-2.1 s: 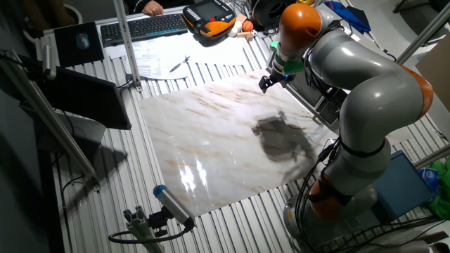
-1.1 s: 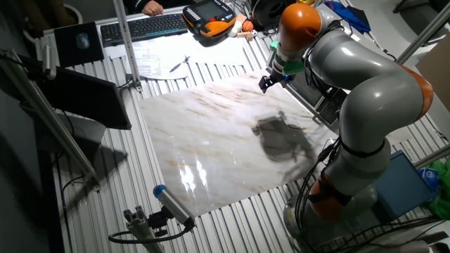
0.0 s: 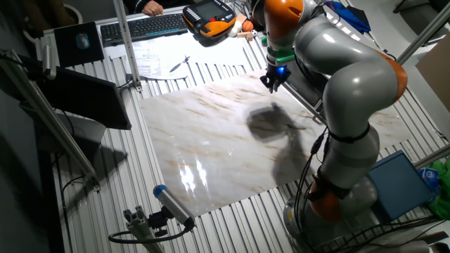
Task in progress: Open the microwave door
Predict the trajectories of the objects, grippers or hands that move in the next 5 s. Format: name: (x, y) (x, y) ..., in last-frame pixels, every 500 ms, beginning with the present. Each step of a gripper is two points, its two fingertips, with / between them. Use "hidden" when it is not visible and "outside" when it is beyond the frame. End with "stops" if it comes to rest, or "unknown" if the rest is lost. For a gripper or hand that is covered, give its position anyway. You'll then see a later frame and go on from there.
gripper: (270, 92)/(274, 90) (273, 91)/(273, 91) (273, 86)/(273, 86) (273, 85)/(273, 85) (273, 85)/(273, 85) (274, 85)/(274, 85) (282, 85)/(284, 86) (293, 80)/(298, 84) (295, 81)/(298, 83) stops

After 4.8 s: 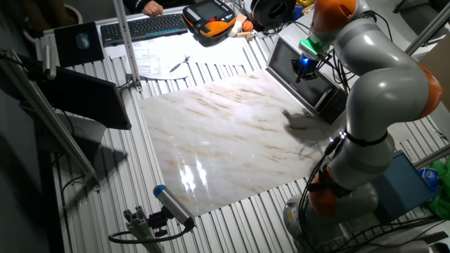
gripper: (297, 82)/(297, 82) (299, 82)/(301, 83) (307, 86)/(312, 89) (312, 89)/(317, 93) (313, 90)/(319, 94) (314, 90)/(319, 94) (313, 89)/(320, 94) (317, 91)/(325, 97) (320, 92)/(329, 98) (321, 93)/(327, 97) (322, 94)/(326, 96)

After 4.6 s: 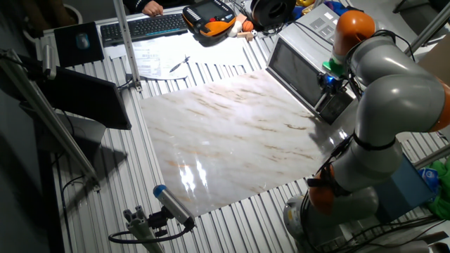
gripper: (322, 93)/(326, 96) (322, 94)/(325, 96) (319, 94)/(322, 97) (314, 94)/(316, 96) (309, 92)/(315, 98) (308, 91)/(314, 99) (312, 95)/(315, 97) (321, 96)/(321, 96) (330, 92)/(330, 92) (334, 87)/(334, 87) (332, 84)/(332, 84)

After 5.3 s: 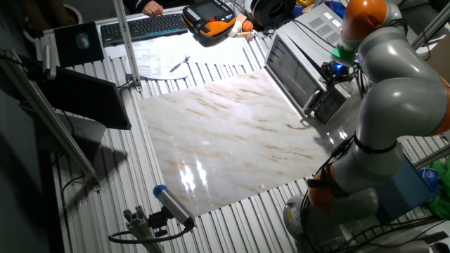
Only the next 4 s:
microwave door with silver handle: (293, 75) (290, 76) (288, 77) (287, 77) (283, 77) (278, 77) stops
gripper: (329, 84)/(329, 84) (320, 87)/(320, 87) (315, 90)/(315, 90) (315, 90)/(315, 90) (307, 93)/(307, 93) (315, 90)/(315, 90) (317, 93)/(317, 93) (318, 98)/(318, 98) (317, 100)/(317, 100)

